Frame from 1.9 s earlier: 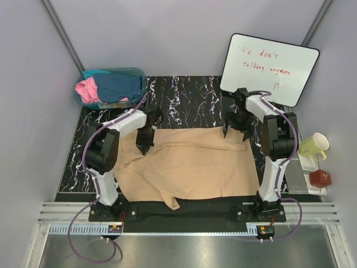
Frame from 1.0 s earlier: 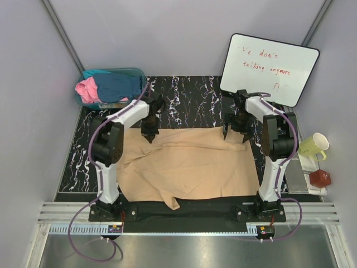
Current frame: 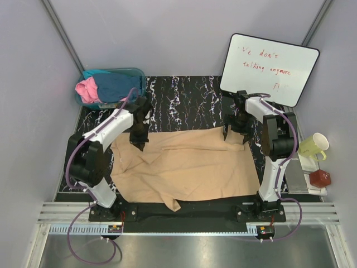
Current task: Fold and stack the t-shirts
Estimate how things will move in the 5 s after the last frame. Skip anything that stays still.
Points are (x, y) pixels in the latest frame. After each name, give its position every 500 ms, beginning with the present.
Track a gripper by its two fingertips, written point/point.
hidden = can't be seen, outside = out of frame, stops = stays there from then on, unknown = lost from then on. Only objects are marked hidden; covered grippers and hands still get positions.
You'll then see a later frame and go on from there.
tan t-shirt: (185, 166) (185, 166) (185, 166) (185, 166) (185, 166) (185, 166) (186, 157) (188, 144) (186, 141) stops
robot's left gripper: (143, 150)/(143, 150) (144, 155)/(144, 155) (145, 153)/(145, 153) (144, 171)/(145, 171) (132, 138)/(144, 137) (139, 139)/(139, 139) (139, 143)/(139, 143) (145, 119)/(145, 119) (128, 112)/(147, 110) (125, 172)/(142, 165) (126, 186)/(143, 177)
robot's right gripper: (226, 140)/(243, 143) (226, 139)/(242, 142) (226, 139)/(243, 142) (226, 139)/(243, 142) (226, 137)/(242, 140) (233, 134)/(233, 134) (231, 133)/(231, 133) (230, 119)/(230, 119) (234, 110)/(235, 111) (216, 133)/(216, 133) (217, 145)/(220, 146)

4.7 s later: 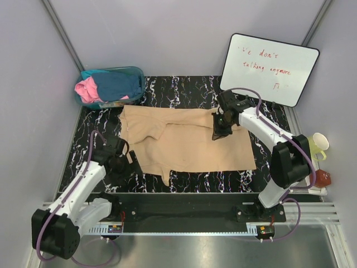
robot's left gripper: (125, 183)/(142, 175) (131, 180)/(145, 172) (140, 164)/(140, 164) (139, 139)/(153, 133) (147, 145)/(158, 141) (147, 172)/(158, 165) (157, 161)/(158, 160) (154, 155)/(154, 155) (146, 166)/(146, 165) (145, 168)/(145, 168) (145, 168)/(145, 168)
robot's right gripper: (213, 139)/(213, 139) (220, 146)/(223, 146) (217, 144)/(221, 145) (216, 146)/(219, 146) (215, 146)/(218, 146) (217, 145)/(221, 145) (228, 139)/(241, 143) (241, 152)/(251, 158) (249, 164)/(258, 172) (250, 166)/(256, 174) (251, 171)/(251, 171)

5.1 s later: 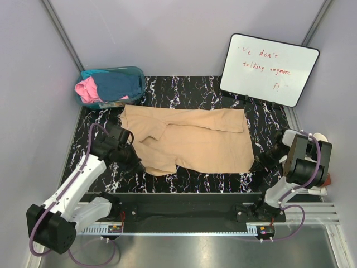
tan t-shirt: (187, 140) (187, 138) (185, 132) (184, 129) (184, 128) (184, 128) (184, 128) (184, 128) (184, 128) (185, 129) (188, 130)
robot's left gripper: (144, 169)/(145, 168) (139, 156)/(140, 156) (134, 140)/(135, 140) (130, 127)/(131, 126) (129, 123)/(129, 123) (124, 113)/(139, 101) (156, 145)/(156, 145) (161, 139)/(161, 139) (158, 128)/(158, 128) (154, 108)/(154, 108) (146, 125)/(147, 125)
robot's right gripper: (251, 171)/(251, 171) (254, 160)/(254, 160) (253, 143)/(253, 143) (244, 133)/(244, 133) (241, 126)/(241, 126) (239, 126)/(241, 127) (239, 126)/(241, 128) (238, 125)/(241, 128) (238, 125)/(241, 128) (235, 122)/(242, 129) (237, 117)/(252, 126)

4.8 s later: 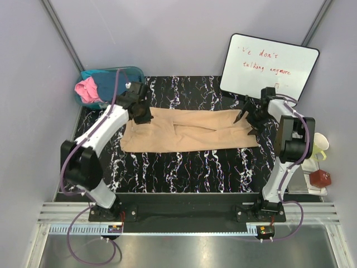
tan t-shirt: (188, 130) (188, 130) (189, 130) (192, 132) (195, 138) (195, 137) (195, 137) (195, 137) (204, 142) stops
robot's left gripper: (149, 121)/(149, 121) (149, 133)/(149, 133) (156, 140)/(156, 140) (157, 140)/(157, 140) (167, 118)/(167, 118) (170, 120)/(170, 120) (178, 135)/(178, 135) (188, 153)/(188, 153) (159, 140)/(159, 140) (179, 137)/(179, 137) (184, 153)/(184, 153)
robot's right gripper: (235, 123)/(248, 133) (222, 109)/(236, 112) (220, 114)/(220, 114) (229, 128)/(229, 128) (214, 153)/(214, 153) (202, 147)/(202, 147) (205, 127)/(205, 127) (209, 127)/(209, 127) (215, 135)/(215, 135) (208, 118)/(208, 118) (218, 107)/(218, 107)

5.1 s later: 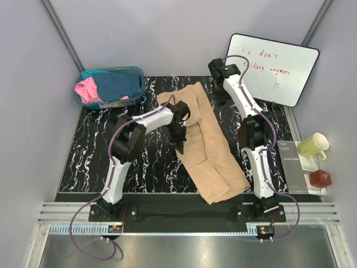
tan t-shirt: (203, 142) (189, 132) (186, 128) (186, 128) (186, 128) (186, 128) (187, 128) (188, 129) (190, 133) stops
robot's left gripper: (182, 152)/(183, 152) (167, 128)/(167, 128) (160, 127)/(166, 126) (148, 146)/(164, 144) (146, 149)/(162, 147) (144, 153)/(160, 151) (143, 155)/(159, 154) (142, 157)/(158, 155) (143, 158)/(159, 157) (163, 174)/(177, 171) (181, 182)/(192, 179)
robot's right gripper: (220, 106)/(220, 106) (227, 102)/(227, 102) (208, 115)/(220, 117) (186, 153)/(198, 156) (187, 167)/(197, 170) (186, 172)/(193, 173) (186, 172)/(186, 172) (188, 168)/(188, 168) (192, 180)/(203, 182) (209, 164)/(225, 167) (213, 174)/(228, 179)

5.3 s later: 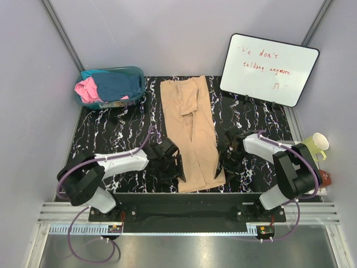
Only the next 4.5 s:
tan t-shirt: (191, 133) (191, 133) (190, 131) (187, 122) (187, 113) stops
robot's left gripper: (172, 184)/(186, 180) (180, 191)/(190, 188) (180, 190)/(181, 190) (178, 165)/(179, 165) (169, 132)/(169, 132) (158, 122)/(176, 119) (155, 126)/(173, 123) (175, 128)/(175, 128) (180, 141)/(180, 141) (179, 141)/(179, 141)
robot's right gripper: (215, 177)/(225, 182) (218, 182)/(221, 183) (215, 179)/(215, 179) (207, 152)/(207, 152) (201, 125)/(201, 125) (199, 121)/(199, 121) (194, 104)/(209, 107) (198, 116)/(198, 116) (197, 141)/(197, 141) (198, 145)/(198, 145)

